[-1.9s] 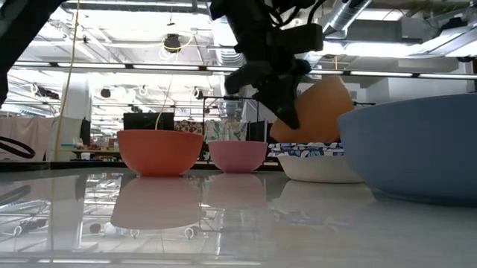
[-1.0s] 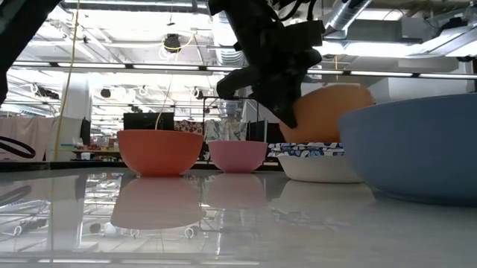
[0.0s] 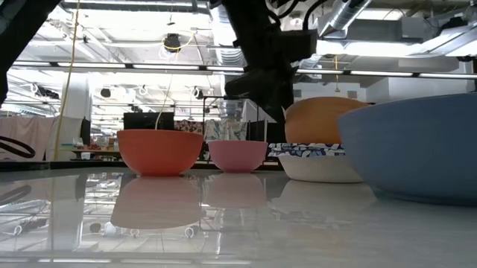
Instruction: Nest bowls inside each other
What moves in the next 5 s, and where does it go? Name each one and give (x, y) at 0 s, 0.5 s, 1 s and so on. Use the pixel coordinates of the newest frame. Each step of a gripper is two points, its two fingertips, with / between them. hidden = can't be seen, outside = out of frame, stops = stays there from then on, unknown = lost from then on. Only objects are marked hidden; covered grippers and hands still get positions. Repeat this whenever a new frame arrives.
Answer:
orange bowl: (329, 125) (326, 127) (325, 127) (325, 127) (326, 128) (329, 132) (323, 145) stops
robot's left gripper: (293, 111)/(284, 122) (294, 86)/(290, 85) (309, 50)/(309, 49) (331, 81)/(331, 81) (330, 108)/(330, 108) (328, 112)/(328, 112) (320, 107)/(320, 107) (279, 49)/(279, 49) (241, 83)/(241, 78) (245, 131)/(243, 128) (249, 144)/(249, 145)
robot's right gripper: (344, 1)/(351, 6) (350, 5)/(356, 10) stops

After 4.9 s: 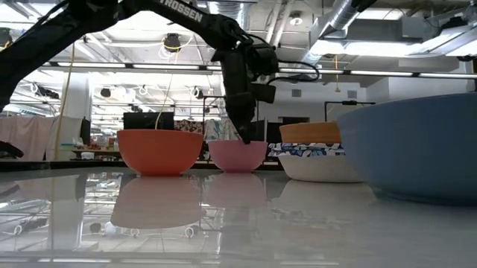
pink bowl: (238, 156) (241, 155) (245, 154) (251, 129) (291, 81) (309, 86) (319, 105) (322, 124) (320, 129) (319, 133) (319, 133)
robot's left gripper: (249, 145)/(248, 145) (249, 144)/(249, 145) (247, 155)/(247, 155) (255, 126)/(255, 126) (293, 70)/(293, 70) (322, 50)/(322, 50) (322, 98)/(322, 98) (311, 125)/(311, 125) (314, 121)/(309, 124) (306, 83)/(298, 86) (268, 49)/(262, 35)
robot's right gripper: (353, 7)/(359, 11) (353, 7)/(359, 11) (353, 7)/(359, 11) outside outside outside outside outside outside (379, 9)/(384, 13) (383, 78)/(388, 78)

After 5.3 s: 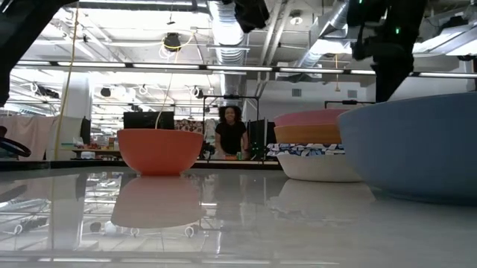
green bowl: hidden hidden hidden hidden (362, 77) (351, 77) (332, 57) (329, 50) (327, 46) (322, 45) (317, 44)
robot's left gripper: (265, 26)/(257, 10) (260, 7)/outside (257, 16)/(249, 1) (254, 16)/(245, 1) (258, 10)/outside (277, 2)/outside outside (294, 29)/(280, 32) (299, 33)/(285, 37) (286, 38)/(283, 38) (286, 38)/(285, 39)
robot's right gripper: (374, 103)/(377, 104) (379, 135)/(380, 135) (382, 156)/(382, 155) (365, 126)/(365, 126) (370, 71)/(370, 71) (379, 76)/(379, 76) (357, 51)/(357, 51) (359, 49)/(359, 49) (358, 44)/(358, 44) (360, 43)/(358, 44) (343, 29)/(334, 32)

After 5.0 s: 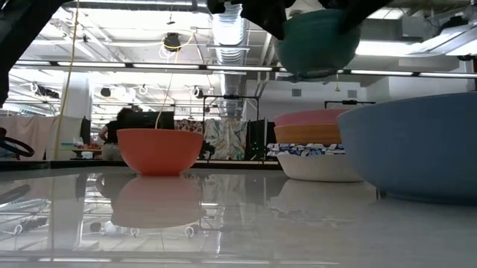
green bowl: (317, 44) (317, 59) (317, 74) (320, 115) (317, 120) stops
robot's left gripper: (286, 38)/(285, 39) (282, 42)/(282, 42) (299, 64)/(299, 64) (298, 104)/(298, 104) (298, 110)/(294, 111) (298, 102)/(289, 101) (282, 52)/(277, 49) (220, 39)/(216, 35) (185, 41)/(183, 38) (167, 39)/(165, 34) (171, 40)/(167, 34)
robot's right gripper: (343, 29)/(334, 32) outside outside outside outside outside outside/(368, 3) (379, 5)/(376, 12) (381, 25)/(376, 33) (455, 34)/(455, 46) (433, 83)/(439, 91)

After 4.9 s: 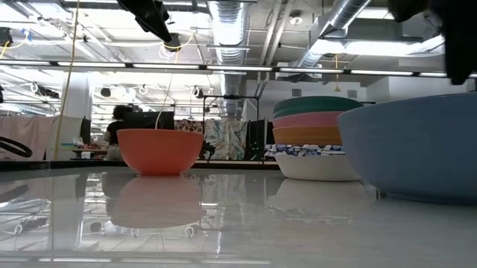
blue bowl: (446, 147) (446, 147) (443, 146) (437, 143) (410, 121) (365, 91) (319, 62) (291, 45) (286, 50) (279, 52) (273, 48)
robot's left gripper: (171, 40)/(167, 35) (170, 37)/(164, 29) (169, 39)/(164, 32) (171, 41)/(167, 36) (175, 40)/(170, 35) outside outside (248, 16)/(240, 28) (257, 17)/(248, 30) (252, 27)/(243, 39) (245, 36)/(237, 46)
robot's right gripper: (449, 79)/(453, 86) (420, 105)/(425, 111) (431, 139)/(433, 143) (433, 143)/(433, 145) (395, 96)/(395, 96) (335, 24)/(335, 24) (319, 47)/(319, 47) (307, 51)/(307, 51) (302, 55)/(302, 55) (297, 54)/(297, 54) (291, 55)/(291, 55)

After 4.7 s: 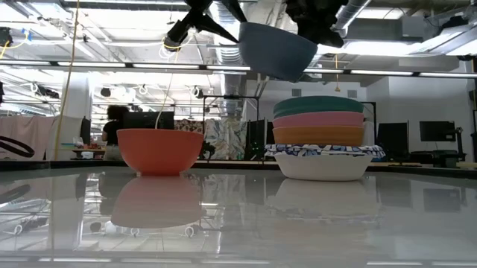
blue bowl: (277, 51) (271, 46) (266, 41) (264, 34) (270, 21) (304, 33) (316, 58) (312, 65) (314, 91) (316, 100) (318, 110)
robot's left gripper: (250, 30)/(241, 42) (240, 43)/(236, 47) (235, 48)/(233, 49) (230, 51)/(230, 51) (243, 35)/(243, 35) (276, 41)/(276, 41) (285, 68)/(285, 68) (283, 72)/(283, 72) (285, 96)/(285, 96) (287, 94)/(284, 95) (305, 52)/(295, 57)
robot's right gripper: (294, 55)/(294, 55) (290, 55)/(291, 55) (282, 46)/(285, 50) (285, 0)/(290, 12) outside outside stops

